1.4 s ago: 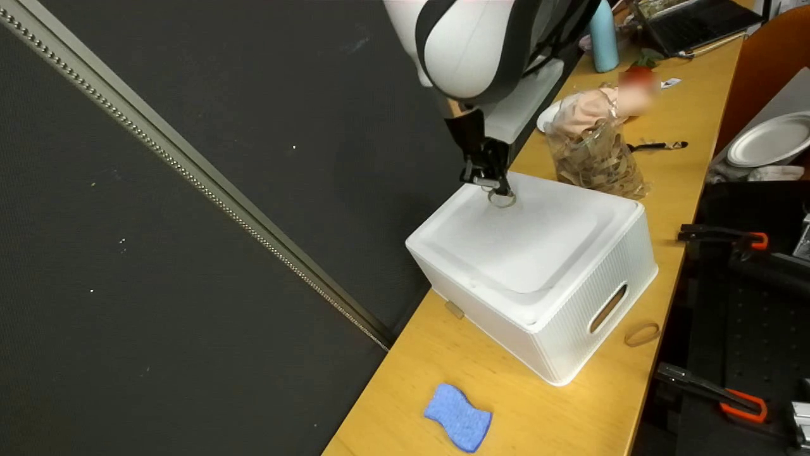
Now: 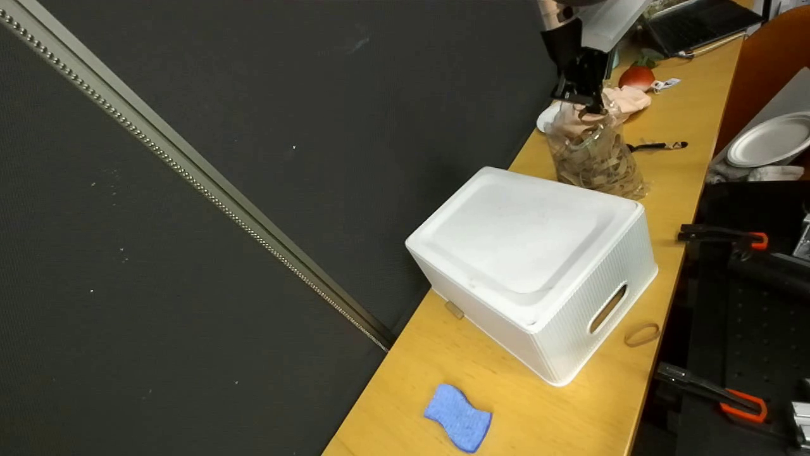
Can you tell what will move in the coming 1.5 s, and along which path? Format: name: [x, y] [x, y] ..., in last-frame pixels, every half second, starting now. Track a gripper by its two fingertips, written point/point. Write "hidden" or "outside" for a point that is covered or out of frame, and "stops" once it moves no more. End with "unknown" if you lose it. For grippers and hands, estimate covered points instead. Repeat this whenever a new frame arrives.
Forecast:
tan rubber band: [591, 119] [578, 127] [573, 125] [574, 134]
gripper: [597, 109]/[596, 110] [581, 118]/[580, 119] [577, 111]/[572, 117] [586, 95]/[564, 121]

